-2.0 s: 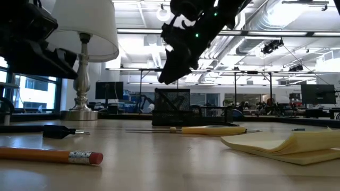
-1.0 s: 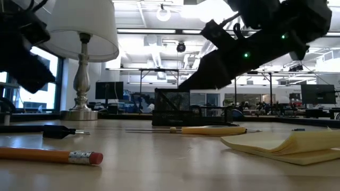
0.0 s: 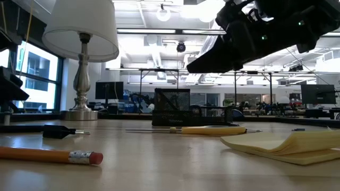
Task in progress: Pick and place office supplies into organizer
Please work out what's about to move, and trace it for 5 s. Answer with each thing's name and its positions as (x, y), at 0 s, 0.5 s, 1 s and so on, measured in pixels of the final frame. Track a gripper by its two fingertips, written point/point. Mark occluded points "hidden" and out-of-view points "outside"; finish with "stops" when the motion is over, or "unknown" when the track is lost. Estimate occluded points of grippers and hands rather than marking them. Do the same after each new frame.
black pen: (21, 129) (21, 129) (10, 132) (10, 132) (10, 132) (13, 131) (16, 130) (17, 129) (23, 118) (43, 86) (58, 45)
robot's left gripper: (32, 100)/(28, 98) (39, 120)/(29, 119) (35, 125)/(23, 124) (9, 112)/outside outside (7, 140)/outside (12, 138)/(11, 139) (15, 135)/(13, 135) (20, 119)/(19, 119) (65, 95)/(64, 95) (81, 48)/(79, 47)
robot's right gripper: (187, 68)/(188, 70) (189, 66)/(190, 67) (191, 71)/(191, 72) (196, 67)/(196, 69) (207, 63)/(204, 68) (212, 66)/(210, 70) (211, 66)/(210, 70) (211, 66)/(209, 69) (174, 17)/(176, 23) (114, 45)/(118, 45) (89, 47)/(94, 46)

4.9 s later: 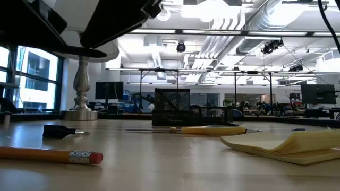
black pen: (55, 48) (63, 41) (65, 42) (103, 31) (149, 17) hidden hidden hidden hidden (190, 2) (187, 4)
robot's left gripper: (80, 52)/(79, 51) (85, 45)/(83, 44) (86, 45)/(85, 44) outside outside outside outside outside outside outside outside
robot's right gripper: (88, 46)/(93, 46) (88, 50)/(94, 50) (94, 52)/(94, 52) (143, 80)/(144, 79) (167, 38)/(167, 39) (189, 10)/(189, 11) outside outside (190, 0)/(190, 2) (191, 6)/(190, 8) (190, 21)/(189, 28)

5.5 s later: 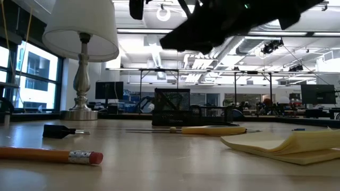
black pen: (183, 5) hidden hidden hidden (143, 13) (138, 16) (134, 18) (145, 31) (161, 50) (172, 72) (175, 87)
robot's left gripper: outside outside outside outside outside (162, 2)/(162, 1) (160, 4)/(160, 4) (155, 11)/(155, 5) (121, 14)/(121, 7) (128, 8)/(127, 0) (140, 40)/(140, 33)
robot's right gripper: (160, 41)/(161, 44) (137, 27)/(139, 30) (149, 22)/(149, 24) outside outside outside outside outside (150, 26)/(151, 26) (161, 53)/(161, 53) (161, 79)/(161, 80)

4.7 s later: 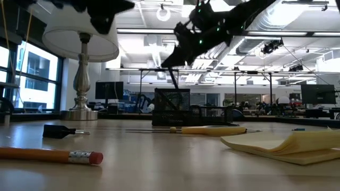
black pen: (175, 82) (176, 91) (176, 99) (177, 106) stops
binder clip: (249, 131) (249, 131) (249, 131) (249, 131) (249, 131) (249, 131) (249, 131) (248, 131) (248, 131) (250, 129) (211, 84)
robot's left gripper: (138, 9)/outside (139, 49)/(140, 44) (140, 47)/(140, 42) (142, 36)/(141, 30) (137, 21)/(135, 14) stops
robot's right gripper: (161, 67)/(162, 67) (162, 81)/(163, 82) (174, 58)/(174, 61) (232, 72)/(230, 73) (245, 99)/(240, 100) (241, 114)/(233, 113) (239, 125)/(231, 123) (236, 132)/(228, 128) (237, 136)/(229, 132) (243, 134)/(237, 132) (200, 82)/(199, 82)

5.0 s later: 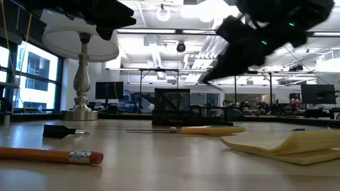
binder clip: (211, 84) (175, 95) (172, 118) stops
yellow-handled scissors: (193, 130) (193, 130) (193, 130) (193, 130) (193, 130) (193, 130) (198, 130) (209, 129) (212, 129) (210, 129) (209, 129)
robot's left gripper: (136, 22)/(135, 16) (136, 22)/(135, 16) (136, 23)/(135, 17) (136, 23)/(134, 18) (126, 18)/(123, 12) (117, 17)/(115, 10) (117, 19)/(114, 12) stops
robot's right gripper: (200, 82)/(199, 82) (166, 92)/(167, 90) (168, 96)/(169, 93) (168, 98)/(169, 94) (149, 65)/(147, 70) (121, 75)/(118, 78) (229, 128)/(219, 129) (239, 125)/(231, 125) (242, 93)/(237, 92) (248, 124)/(245, 122) (235, 111)/(232, 110)

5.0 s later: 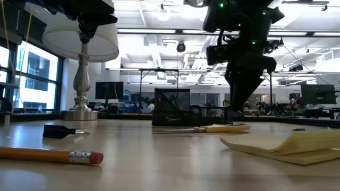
yellow-handled scissors: (209, 129) (209, 129) (211, 128) (209, 104) (201, 123) (202, 126) (202, 126) (202, 126) (202, 120) (204, 61) (204, 65)
robot's left gripper: (117, 20)/(115, 14) (117, 20)/(115, 14) (117, 20)/(115, 14) (117, 20)/(115, 14) (118, 22)/(116, 15) (118, 22)/(116, 15) (118, 22)/(116, 16) (118, 22)/(116, 16) (118, 23)/(117, 17) (119, 16)/(117, 9) (119, 12)/(117, 5)
robot's right gripper: (235, 111)/(232, 110) (240, 123)/(237, 122) (250, 133)/(245, 131) (239, 113)/(239, 113) (223, 60)/(223, 60) (236, 95)/(235, 95) (232, 122)/(228, 119) (235, 131)/(231, 128) (235, 120)/(235, 120) (235, 60)/(235, 60) (231, 61)/(231, 61)

